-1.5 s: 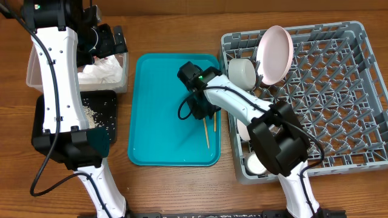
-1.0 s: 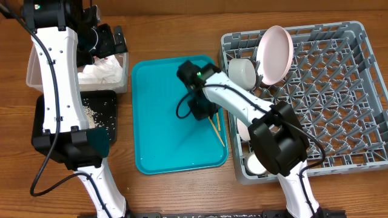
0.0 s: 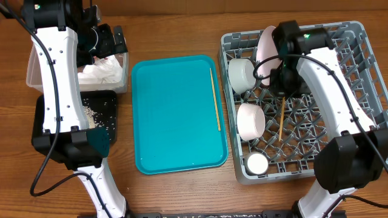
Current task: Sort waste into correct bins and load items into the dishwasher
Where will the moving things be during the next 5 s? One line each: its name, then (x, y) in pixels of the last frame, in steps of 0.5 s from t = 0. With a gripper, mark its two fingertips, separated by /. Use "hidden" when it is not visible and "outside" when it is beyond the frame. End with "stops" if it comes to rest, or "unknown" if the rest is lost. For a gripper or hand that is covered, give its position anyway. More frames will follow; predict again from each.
wooden chopstick: (283, 110) hidden hidden hidden hidden hidden hidden hidden (269, 128) stops
wooden chopstick: (215, 99) (215, 99) (215, 99) (215, 99) (215, 99) (215, 99) (216, 101) (212, 94) (224, 64) (246, 97) (268, 131)
robot's right gripper: (286, 100)/(292, 100) (255, 79)/(268, 78) (205, 99)/(219, 94) (212, 104)/(225, 100) (214, 99)/(226, 94) (206, 100)/(216, 95) (211, 102)/(220, 99) (213, 104)/(213, 104) (240, 54)/(240, 54) (292, 102)/(292, 102) (286, 114)/(300, 114)

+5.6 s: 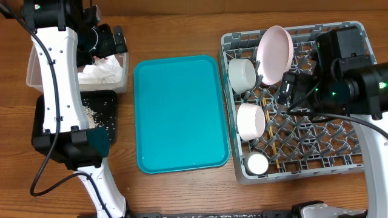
robot's left gripper: (97, 62)/(127, 50) (97, 62)/(127, 50) (97, 62)/(127, 50) (97, 62)/(127, 50) (97, 62)/(127, 50) (97, 62)/(127, 51) (104, 30)/(138, 27) (105, 104)/(139, 105) (107, 127)/(140, 127) stops
robot's right gripper: (284, 100)/(323, 109) (311, 71)/(351, 81) (294, 110)/(326, 112) (284, 123)/(313, 124) stops

